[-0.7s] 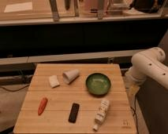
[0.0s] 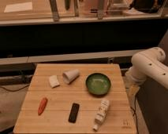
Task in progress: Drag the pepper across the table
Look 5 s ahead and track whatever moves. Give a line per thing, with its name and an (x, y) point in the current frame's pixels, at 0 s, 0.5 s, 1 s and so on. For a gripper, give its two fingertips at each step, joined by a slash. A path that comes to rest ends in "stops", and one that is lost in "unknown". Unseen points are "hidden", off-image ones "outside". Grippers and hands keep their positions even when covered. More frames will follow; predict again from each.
robot's right gripper: (129, 97)/(124, 78) (129, 97)/(124, 78) (129, 97)/(124, 78) (128, 97)/(123, 78) (117, 96)/(111, 78) (109, 96)/(102, 77) (101, 95)/(92, 78) (91, 95)/(80, 79) (84, 96)/(71, 81) (79, 97)/(65, 84) (75, 99)/(60, 88)

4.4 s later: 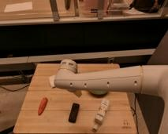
robot's right gripper: (79, 97)/(65, 84) (75, 99)/(60, 87) (74, 101)/(58, 90) (71, 101)/(55, 92) (67, 102)/(51, 94) (61, 101)/(50, 96) (57, 101)/(49, 98) (56, 101)/(46, 98) (55, 102)/(44, 99) (49, 100)/(47, 100) (48, 100)/(46, 100)

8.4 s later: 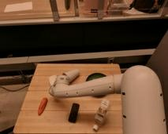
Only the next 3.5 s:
robot's right gripper: (57, 98)/(45, 93) (59, 99)/(43, 92) (59, 99)/(43, 92) (57, 100)/(41, 93) (56, 100)/(39, 94) (55, 100)/(39, 93) (54, 101)/(39, 93) (52, 102)/(36, 95)

